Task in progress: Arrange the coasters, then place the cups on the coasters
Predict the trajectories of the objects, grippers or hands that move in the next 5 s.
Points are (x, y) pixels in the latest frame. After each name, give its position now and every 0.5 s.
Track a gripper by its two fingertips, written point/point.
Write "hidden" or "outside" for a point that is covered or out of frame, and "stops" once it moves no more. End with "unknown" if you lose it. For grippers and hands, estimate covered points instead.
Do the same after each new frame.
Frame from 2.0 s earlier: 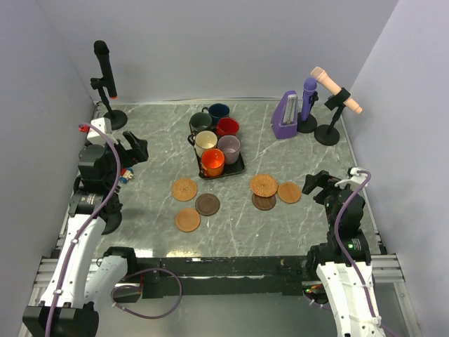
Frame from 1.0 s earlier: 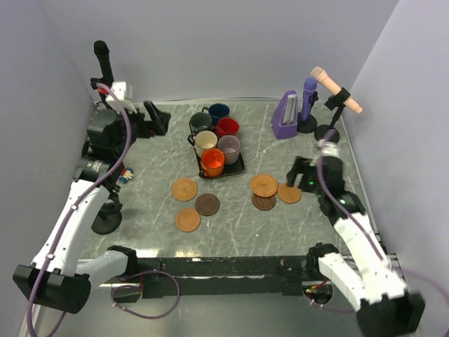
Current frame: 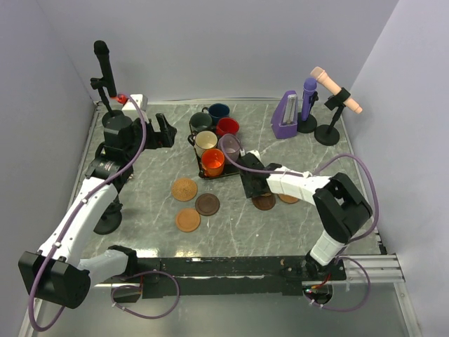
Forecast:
woven rattan coaster: (264, 185) (266, 176) (266, 173) (266, 173) (267, 173) (268, 169) (267, 163) (267, 159) stops
robot's left gripper: (152, 129)/(176, 129) (152, 129)/(176, 129) (152, 129)/(176, 130) (153, 129)/(176, 130) (153, 130)/(177, 130) (154, 130)/(177, 130) (154, 130)/(177, 130) (154, 131)/(177, 131) (154, 131)/(177, 131) (158, 144)/(180, 144) (164, 173)/(184, 173)
robot's right gripper: (252, 193)/(261, 190) (256, 183)/(264, 181) (250, 174)/(268, 172) (255, 178)/(276, 177) (257, 182)/(278, 182) (258, 176)/(276, 177) (258, 171)/(275, 172) (259, 167)/(276, 169) (258, 168)/(278, 169) (263, 150)/(285, 151) (266, 165)/(286, 164)

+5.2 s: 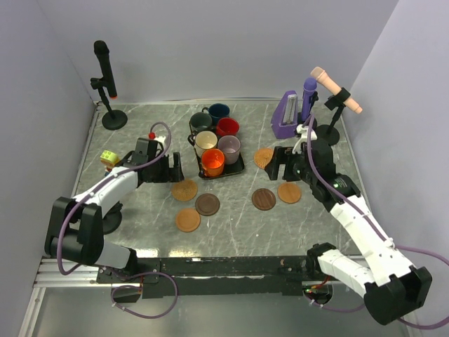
woven rattan coaster: (184, 189) (184, 189) (187, 189) (195, 186) (194, 186) (194, 186) (206, 190) (219, 193) (223, 194) stops
dark wooden coaster: (207, 204) (207, 204) (207, 204) (208, 204) (208, 204) (208, 204) (211, 210) (215, 216) stops
robot's left gripper: (164, 179)/(183, 178) (167, 190)/(184, 189) (174, 194)/(186, 194) (183, 193)/(195, 195) (174, 189)/(189, 191) (182, 185)/(195, 187) (185, 187)/(196, 189) (210, 200)/(219, 201) (203, 204)/(222, 206) (178, 136)/(202, 137) (156, 132)/(181, 132)
robot's right gripper: (266, 168)/(286, 166) (265, 173)/(284, 172) (266, 174)/(284, 173) (265, 175)/(283, 174) (265, 176)/(283, 174) (264, 176)/(282, 174) (263, 177)/(281, 175) (262, 178)/(280, 176) (261, 181)/(280, 179) (248, 192)/(267, 187) (227, 195)/(241, 191)

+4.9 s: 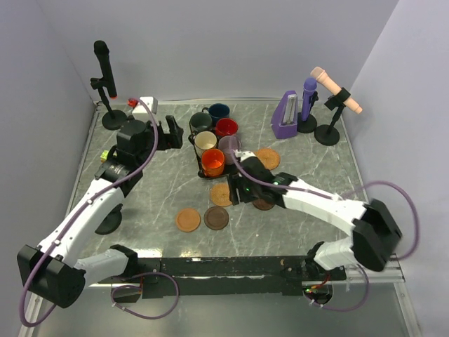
woven rattan coaster: (223, 194) (223, 194) (223, 194) (224, 194) (241, 192) (243, 192) (248, 189) (254, 186) (268, 186) (282, 184) (286, 184)
dark wooden coaster: (264, 199) (264, 199) (264, 199) (264, 199) (265, 199) (267, 200) (268, 202) (270, 204) (274, 209) stops
light wooden coaster: (289, 192) (289, 192) (289, 192) (289, 192) (289, 192) (289, 192) (289, 192) (290, 192) (293, 193) (304, 196) (308, 197)
robot's right gripper: (231, 198)/(245, 193) (225, 192)/(235, 189) (224, 194)/(234, 191) (224, 192)/(234, 190) (242, 191)/(252, 189) (230, 192)/(248, 185) (229, 196)/(241, 191) (238, 190)/(250, 187) (255, 188)/(268, 187) (271, 183)/(284, 184) (275, 174)/(289, 175)

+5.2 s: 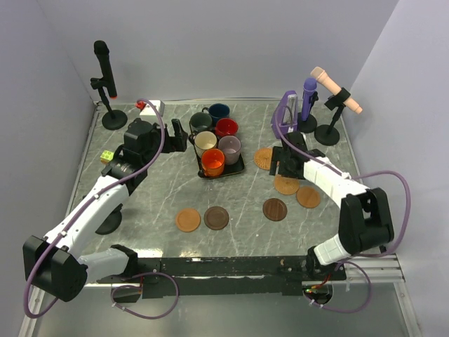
woven rattan coaster: (286, 184) (286, 184) (286, 184) (287, 183) (291, 175) (297, 166) (297, 166) (297, 166) (297, 165) (296, 162) (293, 158)
robot's right gripper: (275, 173)/(294, 176) (276, 187)/(296, 190) (275, 194)/(295, 199) (278, 190)/(294, 195) (281, 180)/(297, 185) (287, 172)/(303, 175) (298, 163)/(315, 170) (301, 170)/(314, 177) (299, 171)/(309, 177) (298, 166)/(305, 171) (295, 162)/(302, 167)

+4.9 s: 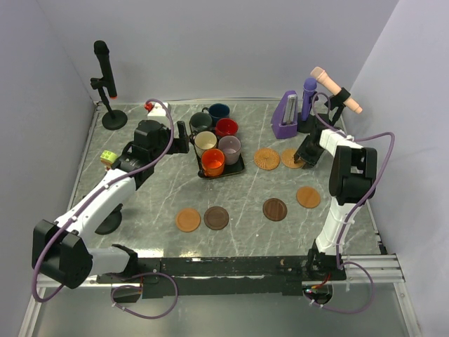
dark wooden coaster: (275, 209) (275, 209) (275, 209) (275, 209) (275, 209) (275, 209) (275, 209) (275, 209) (275, 209) (272, 204) (265, 191)
robot's left gripper: (165, 137)/(188, 138) (165, 137)/(189, 138) (165, 137)/(189, 138) (165, 137)/(189, 138) (165, 137)/(189, 138) (170, 137)/(193, 139) (173, 139)/(196, 141) (175, 139)/(198, 142) stops
robot's right gripper: (295, 162)/(302, 167) (294, 162)/(301, 166) (294, 161)/(301, 166) (293, 160)/(302, 166) (291, 145)/(306, 154) (273, 176)/(288, 179) (276, 200)/(286, 202) (280, 206)/(288, 208) (283, 208)/(286, 208) (283, 206)/(284, 206) (275, 189)/(277, 189)

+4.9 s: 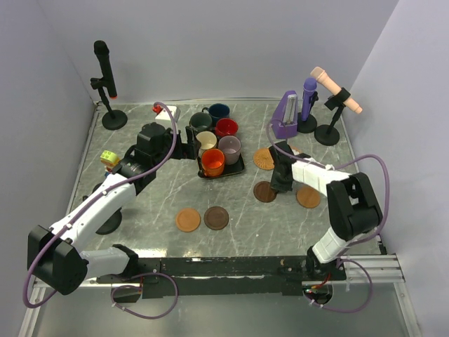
dark wooden coaster: (265, 192) (265, 189) (265, 189) (265, 189) (265, 189) (267, 187) (270, 183) stops
robot's right gripper: (276, 191)/(277, 191) (277, 185)/(279, 185) (258, 186)/(279, 188) (254, 197)/(275, 198) (255, 195)/(274, 197) (258, 192)/(276, 195) (260, 188)/(279, 191) (260, 186)/(278, 189) (260, 186)/(279, 189) (260, 185)/(281, 188) (257, 180)/(278, 182)

